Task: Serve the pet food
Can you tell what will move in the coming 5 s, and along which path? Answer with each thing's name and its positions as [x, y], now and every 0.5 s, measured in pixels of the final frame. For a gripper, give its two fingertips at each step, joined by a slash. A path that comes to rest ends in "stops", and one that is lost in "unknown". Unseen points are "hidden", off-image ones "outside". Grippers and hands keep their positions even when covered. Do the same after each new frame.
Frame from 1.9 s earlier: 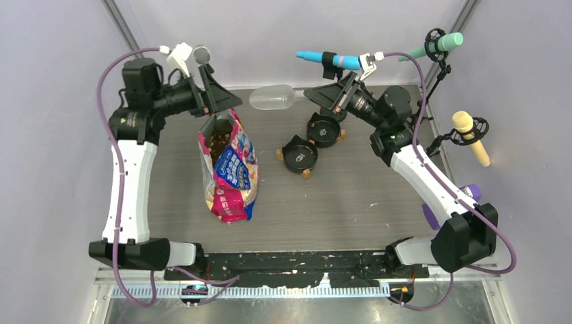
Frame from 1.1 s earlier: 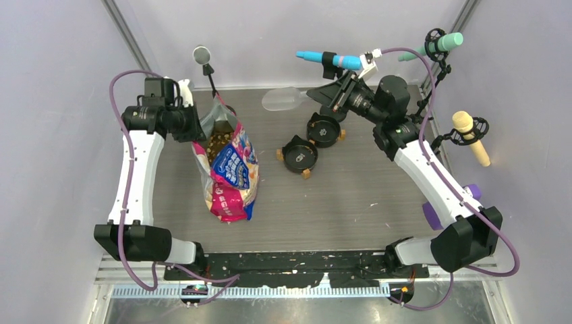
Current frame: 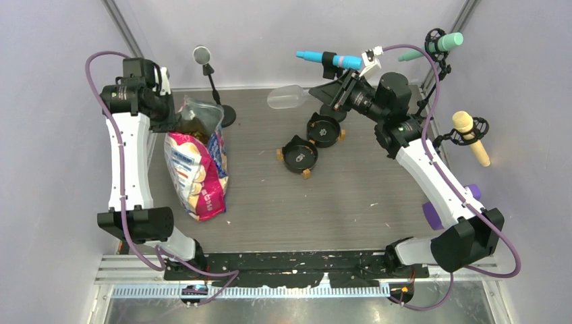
colorful pet food bag: [198, 158] [211, 160] [225, 162] [216, 152] [219, 152] [230, 154] [230, 159] [228, 162] [220, 154] [217, 147] [235, 157]
clear plastic scoop: [290, 97] [288, 102] [286, 107] [287, 109] [292, 111] [293, 113] [281, 110] [257, 119] [249, 116] [242, 131] [262, 145]
robot's left gripper: [176, 129]/[176, 129] [210, 126]/[210, 126] [209, 127]/[209, 127] [190, 121]/[190, 121] [201, 114]/[201, 115] [216, 113]/[216, 113] [218, 118]/[219, 118] [214, 121]/[214, 121] [195, 114]/[195, 114] [215, 109]/[215, 109] [248, 125]/[248, 125]
robot's right gripper: [311, 92]/[314, 93] [307, 94]/[310, 95] [303, 100]/[306, 101] [305, 102]/[308, 102] [307, 104]/[311, 105] [309, 106]/[313, 107] [302, 97]/[305, 97] [274, 118]/[278, 118] [263, 101]/[267, 100] [254, 125]/[258, 125] [275, 147]/[279, 146]

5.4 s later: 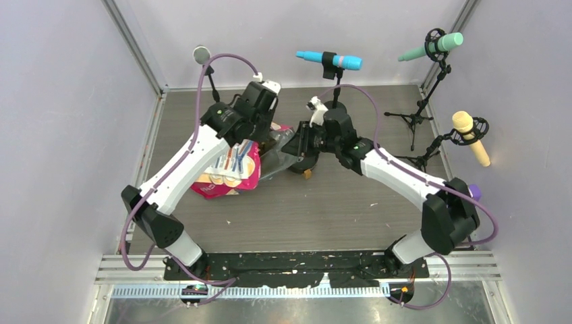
colorful pet food bag: [242, 161] [255, 164] [261, 165] [254, 161] [250, 161] [242, 159] [235, 155] [236, 156] [237, 156] [238, 154] [231, 154]
clear plastic scoop: [268, 149] [286, 149] [287, 149] hidden hidden [260, 140] [274, 138] [275, 138] [271, 139] [265, 137] [255, 125]
robot's left gripper: [262, 134]/[262, 134] [282, 139]/[282, 139] [287, 140]/[288, 140] [275, 132]/[275, 132] [270, 130]/[270, 130] [258, 124]/[258, 124] [246, 120]/[246, 120] [247, 120]/[248, 120] [248, 121]/[248, 121] [245, 120]/[245, 120] [227, 118]/[228, 118]
robot's right gripper: [285, 149]/[289, 148] [306, 146]/[310, 146] [305, 146]/[309, 147] [282, 151]/[286, 151] [266, 152]/[270, 153] [268, 144]/[270, 147] [300, 133]/[301, 137] [301, 132]/[303, 135] [292, 130]/[296, 130] [287, 126]/[290, 128] [284, 117]/[284, 121]

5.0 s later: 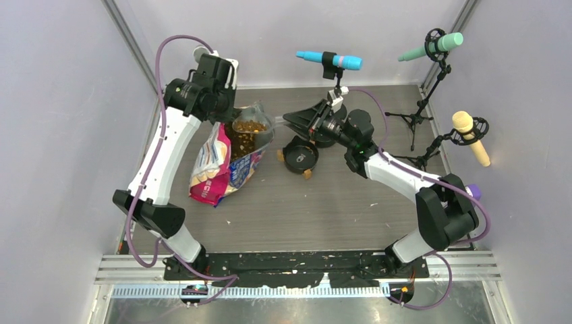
clear plastic scoop: [255, 125] [268, 117] [314, 107] [339, 111] [340, 127] [335, 131] [333, 131] [319, 111] [284, 108] [256, 137] [240, 141]
robot's right gripper: [284, 117]/[284, 121] [296, 113]/[296, 117] [340, 107]/[340, 110] [361, 113]/[361, 116] [360, 128]/[362, 132] [352, 127]/[356, 130] [353, 122]/[358, 125] [337, 108]/[341, 111] [304, 101]/[307, 102] [267, 129]/[273, 128] [245, 137]/[251, 135]

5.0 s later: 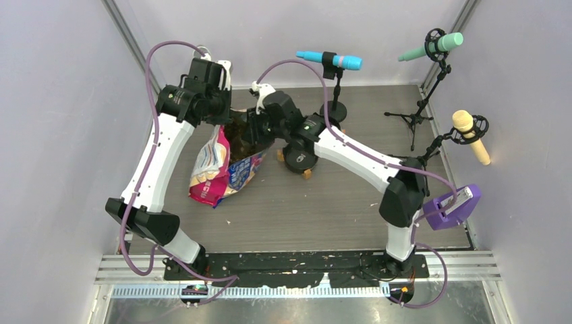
clear plastic scoop: [240, 141] hidden hidden hidden [248, 136] [248, 128] [268, 119] [301, 111] [329, 110] [337, 119] [338, 122]
robot's left gripper: [229, 120]/[229, 120] [228, 119]/[229, 119] [227, 119]/[227, 119] [226, 119]/[227, 119] [221, 118]/[221, 118] [220, 118]/[220, 118] [219, 118]/[219, 118] [216, 117]/[217, 117] stops
robot's right gripper: [245, 136]/[251, 134] [239, 140]/[245, 137] [233, 143]/[237, 142] [237, 141]/[241, 141] [266, 123]/[269, 124] [274, 116]/[276, 118] [284, 109]/[284, 112] [320, 101]/[320, 104] [353, 108]/[355, 111] [356, 118]/[359, 121] [349, 118]/[354, 120]

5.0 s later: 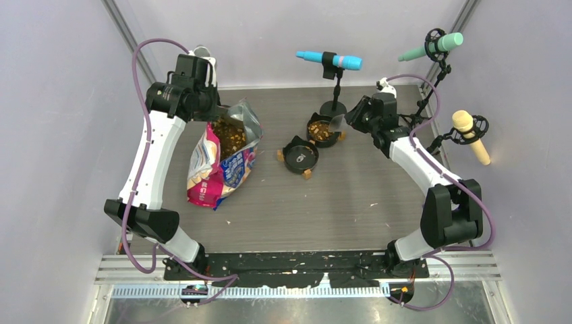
clear plastic scoop: [339, 124] [330, 112] [297, 107] [260, 131] [235, 139] hidden hidden hidden [236, 132] [240, 127] [259, 111]
robot's right gripper: [348, 117]/[353, 119] [340, 106]/[345, 108] [317, 101]/[320, 101] [273, 120]/[276, 118] [238, 138]/[243, 134] [231, 147]/[235, 143] [226, 149]/[229, 146] [228, 142]/[231, 142] [250, 121]/[253, 121] [265, 115]/[266, 117] [285, 101]/[284, 105]

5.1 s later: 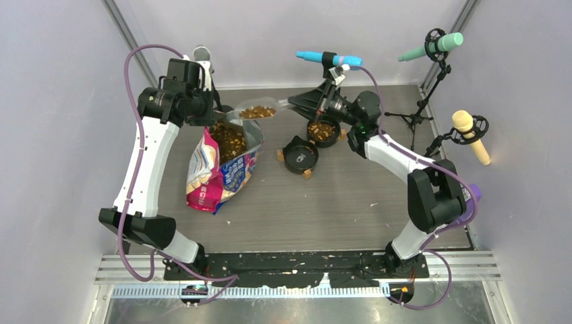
clear plastic scoop: [262, 109] [294, 107] [315, 131] [321, 145] [317, 141] [313, 125] [283, 115] [238, 129] [230, 146] hidden hidden
robot's right gripper: [288, 100]/[288, 104] [320, 102]/[320, 105] [334, 126]/[336, 129] [336, 141]/[340, 143] [333, 137]/[338, 137] [330, 126]/[335, 126] [299, 105]/[303, 104] [248, 118]/[253, 115] [233, 140]/[238, 137] [229, 148]/[233, 144] [223, 153]/[227, 150]

